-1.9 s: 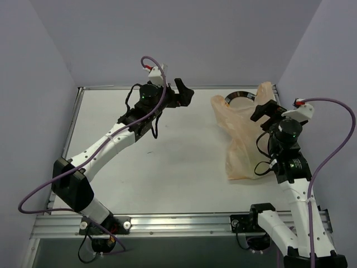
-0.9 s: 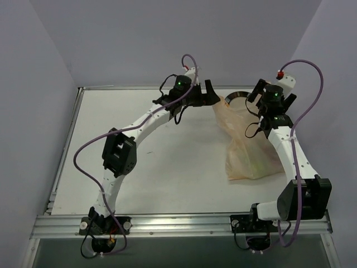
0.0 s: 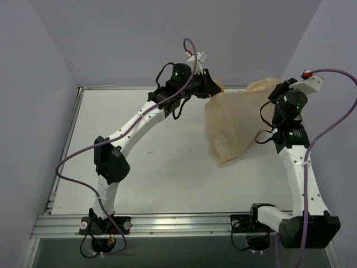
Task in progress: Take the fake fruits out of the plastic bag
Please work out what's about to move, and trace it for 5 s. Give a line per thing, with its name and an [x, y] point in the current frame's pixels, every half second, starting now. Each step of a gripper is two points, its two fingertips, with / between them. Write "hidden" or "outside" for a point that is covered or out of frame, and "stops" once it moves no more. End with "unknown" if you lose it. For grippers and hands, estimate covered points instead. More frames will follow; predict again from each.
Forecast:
translucent peach plastic bag: [241, 118] [235, 134] [241, 143] [240, 153] [238, 156] [242, 156] [244, 156] [247, 153] [238, 149] [229, 146] [230, 154]
red lychee bunch with green leaves: hidden hidden hidden hidden hidden hidden hidden hidden hidden [230, 147] [233, 158]
green pear: hidden hidden [237, 175] [237, 173] [238, 172] [239, 171] hidden hidden hidden [225, 164] hidden
green and orange mango: hidden [238, 124] hidden [235, 147] [236, 147] [239, 146] hidden [243, 143] [236, 139] [224, 137] [226, 142]
left gripper: [220, 89]/[221, 91] [215, 118]/[216, 120] [215, 114]/[215, 116] [205, 136]/[205, 138] [204, 155]/[204, 158] [213, 162]/[213, 164] [210, 146]/[217, 164] [220, 138]/[229, 160] [216, 149]/[220, 159] [210, 159]/[210, 161] [205, 145]/[216, 163]
right gripper: [268, 97]/[270, 99] [264, 131]/[266, 134] [268, 135]/[270, 138] [259, 147]/[261, 149] [256, 155]/[257, 157] [262, 140]/[269, 150] [229, 145]/[232, 148] [240, 146]/[264, 159] [238, 144]/[249, 151] [234, 143]/[236, 145] [236, 157]/[238, 159]

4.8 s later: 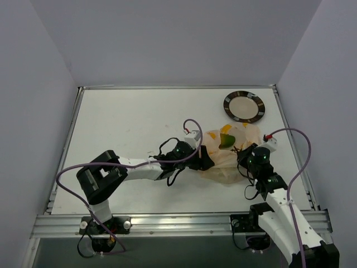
translucent peach plastic bag: [230, 153] [232, 156] [233, 159] stops
red lychee bunch with green leaves: [233, 157] [234, 159] [234, 160] [233, 160] hidden hidden hidden hidden hidden hidden [231, 145]
green and orange mango: [225, 141] [227, 144] [228, 147] [229, 152] [229, 153] hidden hidden hidden hidden hidden hidden
left gripper: [204, 147]/[214, 165] [207, 142]/[218, 160] [210, 148]/[217, 159] [210, 162]/[210, 164] [210, 164]/[210, 166] [211, 163]/[211, 165] [211, 163]/[211, 165] [211, 163]/[211, 165] [211, 163]/[211, 165] [211, 163]/[211, 165] [213, 159]/[213, 161]
right gripper: [237, 155]/[239, 157] [235, 161]/[237, 163] [234, 160]/[239, 164] [230, 154]/[241, 162] [224, 156]/[233, 163] [222, 155]/[230, 160] [218, 156]/[233, 161] [221, 153]/[234, 158] [224, 152]/[236, 156] [227, 150]/[233, 153] [233, 143]/[236, 145]

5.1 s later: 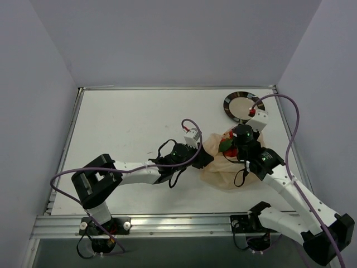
translucent peach plastic bag: [233, 159] [229, 164] [231, 166] [233, 166] [233, 166] [234, 165] [232, 165] [234, 162] [235, 157] [233, 155] [230, 156]
red lychee bunch with green leaves: [231, 145] [231, 142] [230, 114] [236, 96] [242, 97] [243, 103] stops
green pear: hidden hidden hidden hidden hidden [223, 159] [222, 157] hidden hidden hidden [220, 151]
green and orange mango: hidden hidden [233, 150] [233, 150] [232, 150] [232, 150] [231, 150] [230, 148] hidden [230, 143] [228, 146]
left gripper: [213, 157]/[213, 160] [213, 154]/[213, 156] [213, 158]/[213, 161] [212, 161]/[212, 164] [212, 161]/[211, 164] [211, 161]/[210, 164] [210, 157]/[210, 159] [211, 152]/[211, 154] [216, 142]/[216, 144] [212, 141]/[214, 145] [194, 140]/[205, 154]
right gripper: [234, 140]/[237, 142] [238, 138]/[240, 141] [237, 112]/[239, 114] [243, 94]/[245, 96] [249, 90]/[255, 95] [247, 90]/[266, 102] [223, 109]/[231, 115] [221, 148]/[224, 151] [226, 149]/[228, 152] [222, 148]/[224, 151] [214, 168]/[216, 171]

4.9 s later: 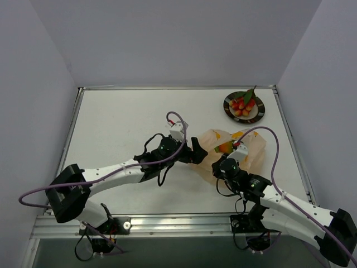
left gripper: [194, 137]/[208, 154] [190, 157]/[191, 160] [210, 144]/[211, 160] [219, 140]/[218, 162] [215, 150]/[214, 161] [205, 162]/[204, 165] [213, 147]/[213, 150] [213, 159]/[212, 161] [203, 164]/[202, 166] stops
right gripper: [213, 169]/[215, 171] [219, 162]/[221, 165] [225, 167]/[227, 169] [226, 170]/[228, 173] [224, 170]/[226, 173] [225, 161]/[227, 163] [233, 145]/[235, 148] [241, 146]/[243, 148] [227, 157]/[231, 161] [213, 162]/[231, 166] [208, 163]/[231, 167]

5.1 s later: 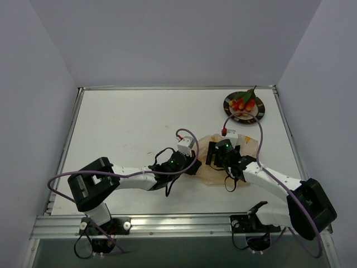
translucent peach plastic bag: [226, 160] [225, 158] [225, 157] [225, 156] [225, 154] stops
green pear: hidden hidden [222, 151] [233, 138] [258, 108] [263, 108] stops
right gripper: [207, 164]/[231, 166] [206, 160]/[230, 162] [212, 155]/[232, 160] [224, 142]/[240, 149] [248, 106]/[261, 117] [257, 106]/[269, 117] [255, 102]/[266, 115] [251, 105]/[262, 118] [233, 130]/[237, 134] [218, 148]/[226, 152] [215, 141]/[233, 147]

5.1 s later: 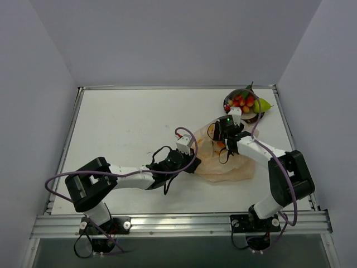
translucent peach plastic bag: [225, 151] [225, 153] [225, 155] [225, 155] [224, 156] [220, 157] [217, 158] [219, 156] stops
green and orange mango: [227, 145] [224, 149] [223, 150] [221, 147] [218, 145] [236, 128] [252, 112] [249, 113] [245, 114] stops
left gripper: [201, 160]/[200, 163] [201, 160]/[200, 163] [201, 160]/[200, 163] [201, 160]/[200, 163] [197, 160]/[196, 162] [192, 160]/[192, 163] [188, 160]/[188, 163] [191, 158]/[191, 161] [192, 158]/[191, 161] [194, 160]/[194, 163] [195, 160]/[194, 163]
right gripper: [214, 140]/[234, 145] [210, 145]/[232, 151] [211, 148]/[233, 152] [212, 147]/[230, 153] [210, 144]/[226, 152] [230, 124]/[244, 134] [247, 107]/[258, 119] [244, 108]/[253, 119] [240, 108]/[249, 120] [239, 109]/[251, 128] [215, 135]/[220, 149]

